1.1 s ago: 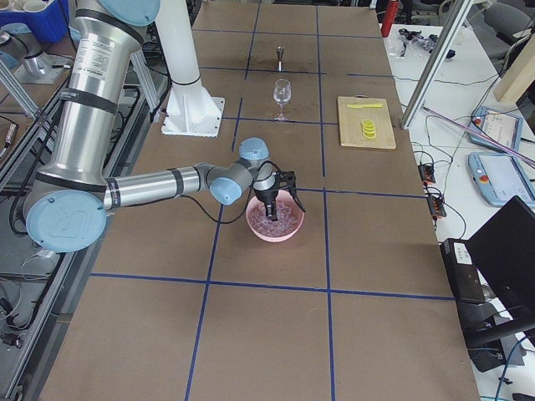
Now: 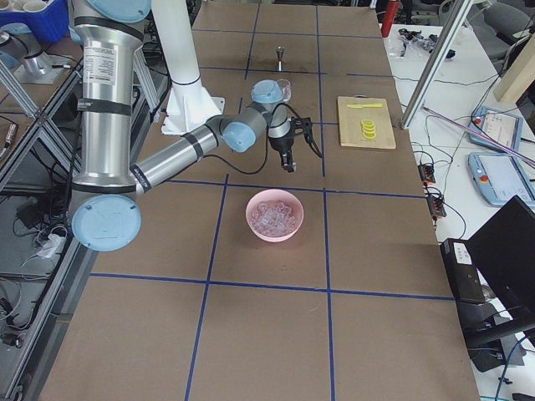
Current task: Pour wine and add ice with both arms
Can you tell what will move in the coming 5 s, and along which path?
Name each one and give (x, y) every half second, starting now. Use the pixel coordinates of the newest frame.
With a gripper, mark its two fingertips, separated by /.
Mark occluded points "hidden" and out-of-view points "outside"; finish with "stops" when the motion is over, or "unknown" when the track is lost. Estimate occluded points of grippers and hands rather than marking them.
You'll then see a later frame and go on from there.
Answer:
clear ice cube: (291, 170) (289, 139) (287, 109) (285, 79) (283, 82) (281, 85) (281, 93) (282, 98) stops
robot's right gripper: (291, 165)/(292, 170) (293, 115)/(293, 120) (290, 85)/(290, 89) (287, 77)/(287, 81) (282, 82)/(282, 85) (282, 84)/(281, 87) (282, 79)/(280, 88) (284, 72)/(282, 85) (302, 82)/(304, 96) (314, 128)/(321, 144) (304, 190)/(312, 211)

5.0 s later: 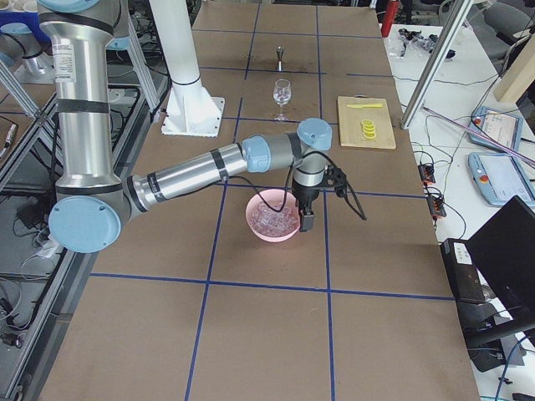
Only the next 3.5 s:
robot's right gripper: (303, 195)/(309, 217) (286, 250)/(285, 277) (278, 264)/(278, 293) (271, 261)/(271, 290) (270, 260)/(270, 289) (262, 273)/(260, 302) (266, 265)/(265, 294) (266, 264)/(265, 293)

